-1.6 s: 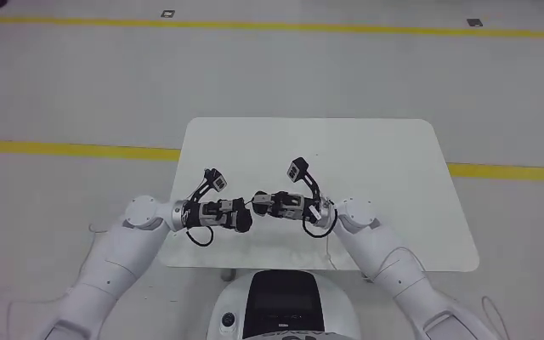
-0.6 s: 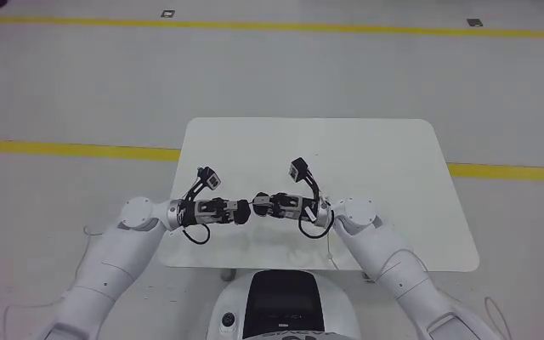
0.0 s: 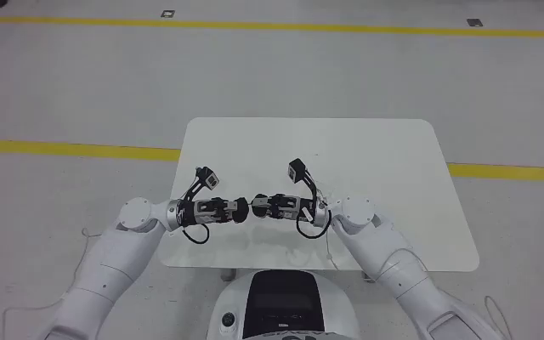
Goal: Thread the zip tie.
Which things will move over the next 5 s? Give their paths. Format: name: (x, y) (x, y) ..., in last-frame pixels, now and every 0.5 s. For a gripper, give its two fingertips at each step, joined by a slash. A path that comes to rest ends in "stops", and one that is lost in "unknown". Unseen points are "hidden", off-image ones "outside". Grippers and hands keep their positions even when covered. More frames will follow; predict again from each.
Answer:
black zip tie: (238, 206) (238, 206) (238, 207) (238, 207) (237, 207) (235, 205) (232, 200) (231, 198) (230, 196) stops
robot's left gripper: (248, 208)/(247, 205) (248, 208)/(247, 206) (248, 207)/(247, 206) (248, 207)/(248, 207) (246, 207)/(246, 207) (245, 207)/(245, 207) (243, 201)/(243, 201) (242, 199)/(242, 199) (239, 196)/(239, 196) stops
robot's right gripper: (251, 202)/(251, 203) (250, 204)/(250, 204) (249, 206)/(249, 206) (249, 206)/(249, 207) (256, 194)/(257, 212) stops

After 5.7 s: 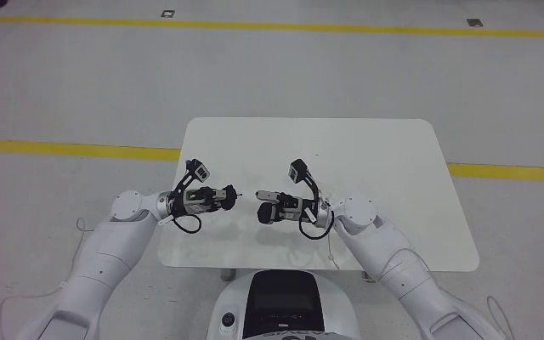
robot's right gripper: (258, 192)/(259, 213) (275, 193)/(291, 207) (277, 186)/(304, 196) (279, 195)/(317, 195) (282, 188)/(323, 182) (284, 195)/(326, 187) (287, 197)/(329, 188) (286, 203)/(327, 192) (287, 201)/(327, 189) (291, 201)/(330, 186) (301, 196)/(331, 186)

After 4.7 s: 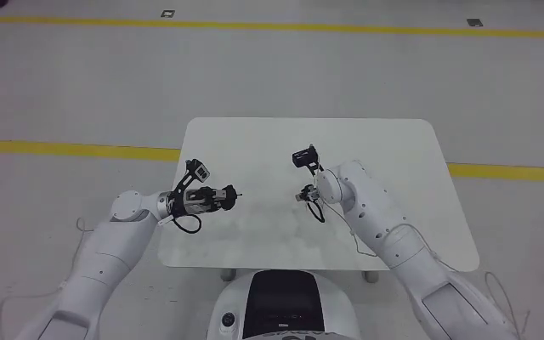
robot's right gripper: (294, 198)/(333, 184) (307, 194)/(321, 189) (310, 195)/(310, 195) (306, 197)/(306, 196) (304, 197)/(304, 197) (308, 194)/(311, 193) stops

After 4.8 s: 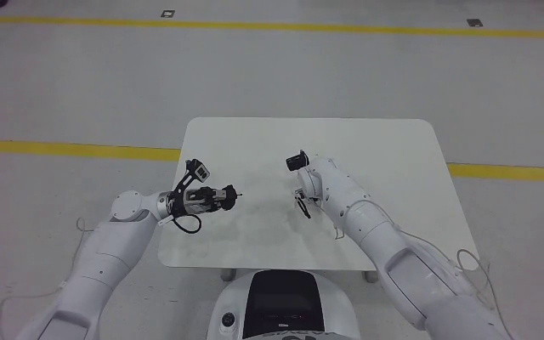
robot's right gripper: (310, 195)/(311, 194) (308, 192)/(309, 192) (309, 190)/(309, 190) (310, 187)/(310, 186) (309, 184)/(310, 184) (306, 185)/(314, 183) (310, 187)/(313, 187) (309, 188)/(312, 188) (310, 187)/(310, 187) (309, 186)/(309, 186) (307, 191)/(308, 190)

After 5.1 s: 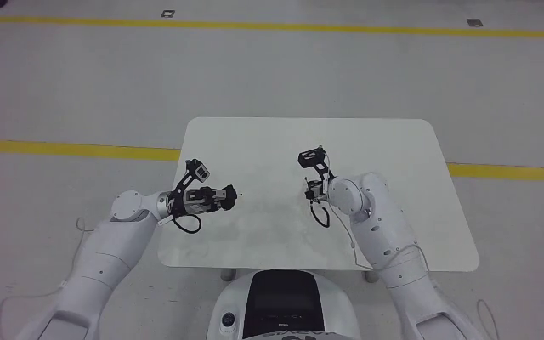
black zip tie: (309, 191) (300, 190) (290, 187) (281, 184) (279, 183) (266, 181) (258, 183) (248, 172) (242, 158) stops
robot's right gripper: (307, 190)/(308, 190) (298, 188)/(299, 188) (281, 183)/(281, 182) (279, 182)/(280, 182) (277, 181)/(278, 181) (261, 179)/(262, 179) (257, 184)/(258, 183) (244, 172)/(245, 172) (239, 155)/(239, 154) (242, 150)/(243, 150) (235, 158)/(236, 157)

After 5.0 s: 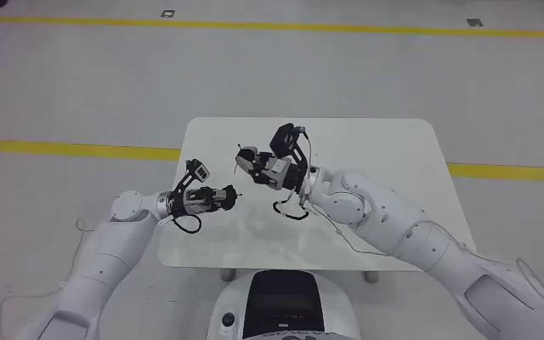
black zip tie: (227, 195) (227, 195) (227, 195) (227, 195) (227, 195) (227, 195) (227, 195) (227, 197) (224, 203) (223, 207) (223, 207)
black zip tie: (238, 158) (239, 161) (244, 163) (241, 172) (242, 174) (245, 175) stops
robot's left gripper: (236, 195)/(236, 194) (236, 195)/(236, 194) (236, 195)/(236, 194) (236, 195)/(236, 194) (236, 195)/(236, 194) (236, 195)/(236, 194) (236, 195)/(236, 194) (237, 194)/(236, 194) (232, 201)/(232, 201) (232, 207)/(232, 207) (232, 207)/(232, 207)
robot's right gripper: (235, 158)/(236, 157) (234, 161)/(235, 161) (242, 163)/(242, 162) (238, 173)/(238, 173) (241, 172)/(241, 171) (244, 175)/(244, 175) stops

